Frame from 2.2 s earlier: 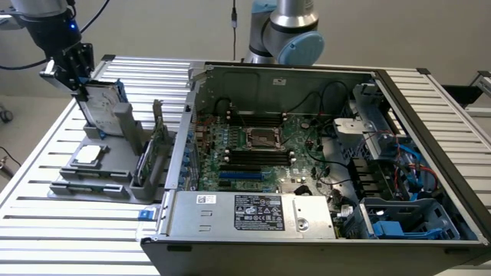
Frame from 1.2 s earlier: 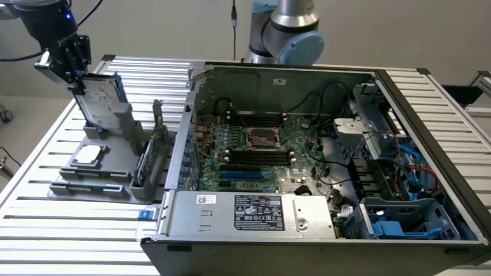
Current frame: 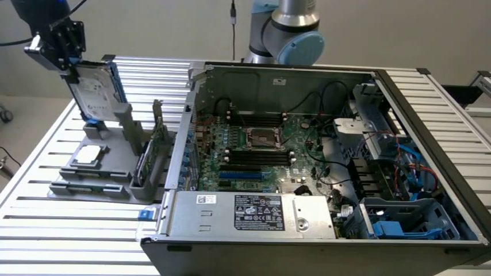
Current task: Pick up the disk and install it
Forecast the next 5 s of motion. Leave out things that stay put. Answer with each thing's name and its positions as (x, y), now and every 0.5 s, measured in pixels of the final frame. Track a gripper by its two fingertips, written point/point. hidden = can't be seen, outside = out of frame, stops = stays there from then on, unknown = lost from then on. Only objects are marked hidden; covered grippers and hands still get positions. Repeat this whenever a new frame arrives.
hard disk in blue caddy: (98, 92) (95, 86) (92, 79) (95, 70) (97, 61) (106, 55) (114, 50) (123, 45) (133, 40) (143, 39) (155, 38)
gripper: (82, 79)/(77, 85) (79, 73)/(73, 79) (76, 67)/(70, 73) (74, 57)/(68, 63) (79, 46)/(73, 52) (87, 36)/(80, 42) (95, 28)/(89, 34) (105, 25)/(99, 31) (116, 23)/(110, 29) (127, 21)/(122, 27) (139, 20)/(134, 25)

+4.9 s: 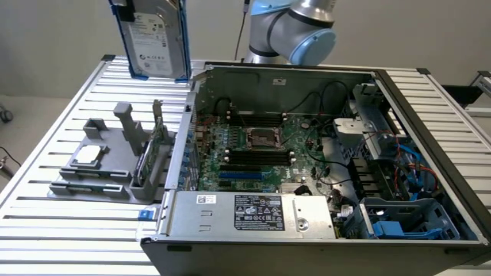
hard disk in blue caddy: (153, 38) (163, 38) (174, 39) (185, 39) (195, 40) (206, 41) (216, 43) (226, 45) (235, 48) (245, 51) (254, 54)
gripper: (136, 20)/(131, 26) (148, 19)/(143, 25) (157, 19)/(153, 25) (167, 19)/(163, 26) (177, 20)/(174, 27) (187, 22)/(184, 29) (198, 24)/(195, 31) (209, 26)/(206, 34) (218, 29)/(216, 37) (225, 32)/(223, 40) (233, 36)/(231, 45)

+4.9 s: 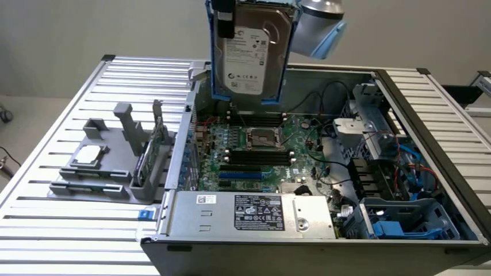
hard disk in blue caddy: (252, 53) (262, 56) (272, 60) (284, 64) (295, 69) (308, 74) (321, 78) (334, 84) (347, 90) (360, 96) (373, 104)
gripper: (231, 35)/(229, 44) (240, 40)/(238, 48) (249, 44)/(249, 53) (260, 48)/(260, 58) (272, 52)/(273, 62) (285, 57)/(286, 67) (298, 61)/(299, 72) (309, 67)/(311, 79) (319, 74)/(322, 86) (331, 80)/(334, 93) (343, 88)/(347, 102)

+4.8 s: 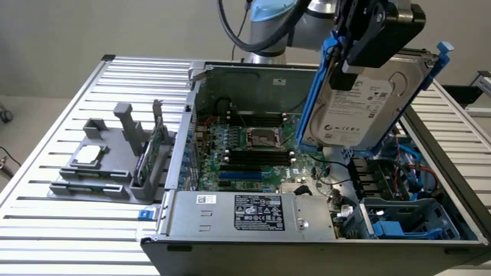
hard disk in blue caddy: (368, 100) (380, 109) (391, 117) (402, 125) (414, 133) (421, 141) (425, 147) (430, 154) (431, 159) (431, 164) (431, 168)
gripper: (338, 85)/(342, 98) (349, 93)/(354, 107) (361, 103)/(366, 118) (373, 113)/(379, 129) (385, 119)/(392, 137) (396, 123)/(404, 141) (407, 131)/(415, 150) (412, 138)/(420, 157) (413, 144)/(421, 162) (417, 148)/(425, 166) (419, 151)/(427, 169)

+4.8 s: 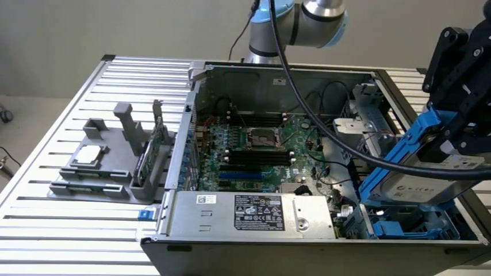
hard disk in blue caddy: (431, 167) (432, 170) (432, 172) (432, 174) (432, 176) (433, 178) (433, 180) (433, 181) (433, 183) stops
gripper: (418, 150)/(427, 168) (420, 152)/(428, 170) (420, 154)/(429, 172) (421, 155)/(430, 173) (421, 157)/(431, 175) (422, 159)/(432, 177) (422, 160)/(432, 178) (423, 163)/(433, 181) (423, 165)/(433, 183) stops

